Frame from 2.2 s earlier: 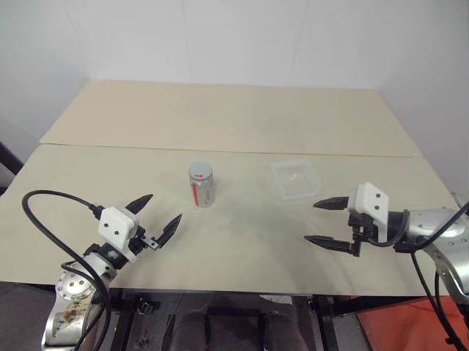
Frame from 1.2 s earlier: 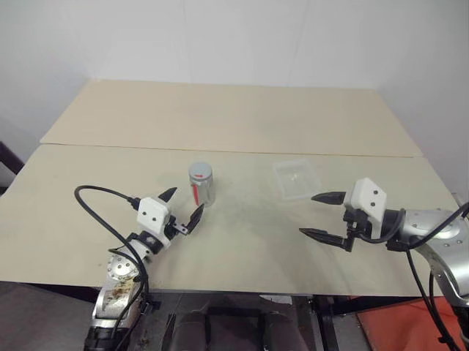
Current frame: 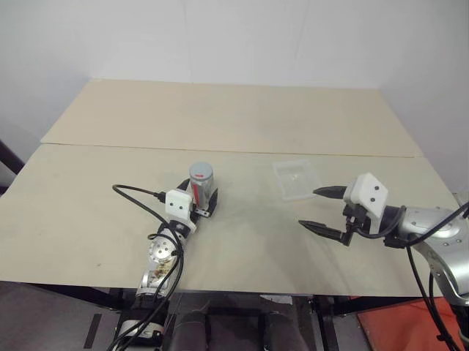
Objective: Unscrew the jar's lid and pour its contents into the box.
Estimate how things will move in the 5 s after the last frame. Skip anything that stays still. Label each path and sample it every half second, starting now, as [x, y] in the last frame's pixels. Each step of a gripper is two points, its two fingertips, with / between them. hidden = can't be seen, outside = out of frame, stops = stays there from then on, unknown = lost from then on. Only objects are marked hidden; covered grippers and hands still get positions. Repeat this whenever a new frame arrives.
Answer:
silver jar with red stripe: [202, 188] [202, 187] [202, 186] [210, 188] [217, 187] [222, 189] [232, 193] [238, 195] [245, 196] [241, 193] [241, 191]
grey lid with red mark: [201, 171] [201, 170] [202, 168] [210, 170] [217, 170] [223, 171] [234, 177] [241, 179] [248, 181] [243, 177] [243, 175]
left gripper: [191, 178]/[218, 188] [193, 178]/[216, 185] [194, 178]/[214, 183] [201, 181]/[221, 188] [208, 181]/[227, 191] [214, 181]/[233, 193] [224, 185]/[243, 197] [230, 186]/[250, 200] [237, 187]/[256, 203] [233, 186]/[252, 198] [232, 184]/[251, 199]
right gripper: [313, 192]/[298, 221] [285, 177]/[266, 203] [248, 160]/[225, 183] [229, 155]/[204, 175] [222, 155]/[200, 174] [222, 158]/[208, 177] [226, 164]/[221, 189] [232, 163]/[233, 194] [237, 162]/[245, 199] [249, 144]/[226, 172] [249, 155]/[221, 172]

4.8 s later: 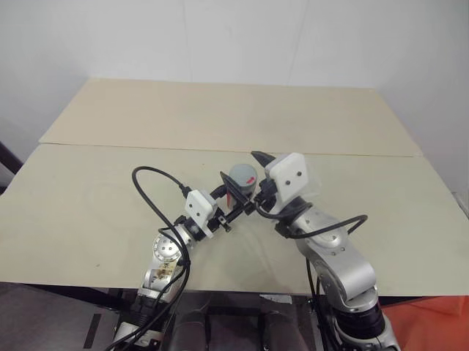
right gripper: [251, 152]/[221, 172] [245, 159]/[223, 173] [241, 161]/[228, 180] [235, 162]/[234, 188] [228, 167]/[234, 194] [233, 158]/[239, 194] [240, 150]/[232, 188] [240, 145]/[226, 179] [250, 152]/[237, 186] [261, 154]/[248, 187] [270, 152]/[254, 183]

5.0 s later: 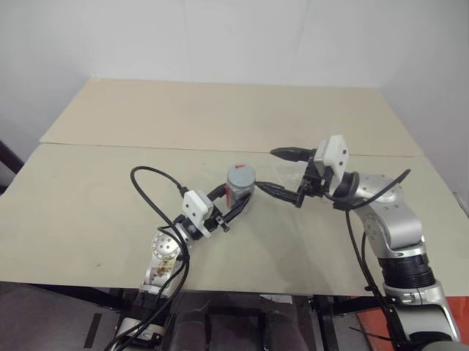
right gripper: [270, 152]/[254, 183] [261, 162]/[246, 197] [240, 150]/[219, 178] [244, 154]/[224, 182] [254, 159]/[234, 188] [263, 162]/[244, 191] [274, 158]/[255, 186] [264, 168]/[248, 200] [248, 163]/[230, 191] [244, 162]/[228, 185] [242, 164]/[228, 185]

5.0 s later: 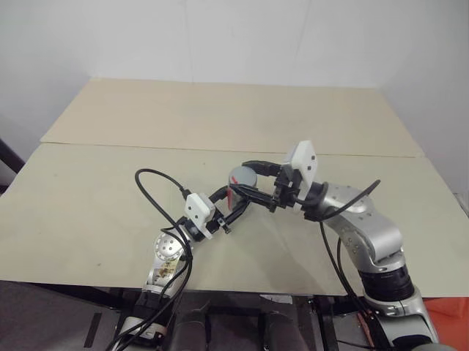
silver jar with red stripe: [240, 192] [245, 196] [247, 198] [248, 199] [247, 182] [249, 165] [275, 150] [293, 142] [292, 138] [281, 130] [270, 121]
grey lid with red mark: [243, 178] [248, 181] [267, 168] [289, 150] [322, 197] [333, 234] [335, 241] stops
left gripper: [233, 186]/[251, 199] [237, 188]/[256, 203] [238, 190]/[258, 205] [240, 192]/[259, 205] [238, 175]/[257, 189] [241, 158]/[258, 171] [275, 144]/[281, 151] [295, 142]/[304, 138] [295, 139]/[302, 133] [285, 132]/[286, 121] [276, 124]/[271, 109]
right gripper: [242, 164]/[228, 185] [244, 167]/[237, 192] [263, 154]/[254, 176] [287, 137]/[275, 154] [325, 178]/[305, 192] [339, 206]/[313, 219] [343, 204]/[314, 217] [347, 206]/[315, 218] stops

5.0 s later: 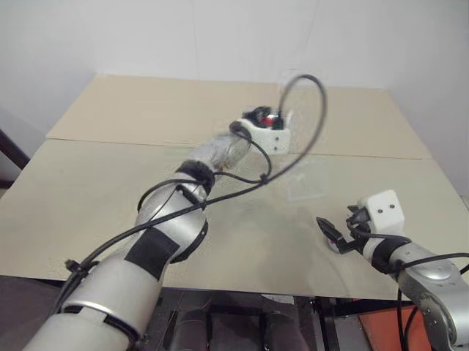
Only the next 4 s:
silver jar with red stripe: [270, 121] [296, 140] [292, 130] [268, 135] [247, 166] [245, 171] stops
left gripper: [276, 124]/[271, 109] [299, 141]/[308, 136] [295, 130]/[302, 124] [260, 129]/[275, 141] [237, 162]/[257, 166] [236, 168]/[263, 179] [234, 172]/[259, 184] [188, 181]/[215, 200] [177, 200]/[190, 233]
right gripper: [347, 207]/[317, 217] [347, 215]/[315, 225] [348, 214]/[316, 224] [344, 213]/[313, 222] [336, 209]/[306, 220] [336, 209]/[307, 220] [333, 208]/[304, 221] [340, 208]/[313, 222] [366, 220]/[350, 252]

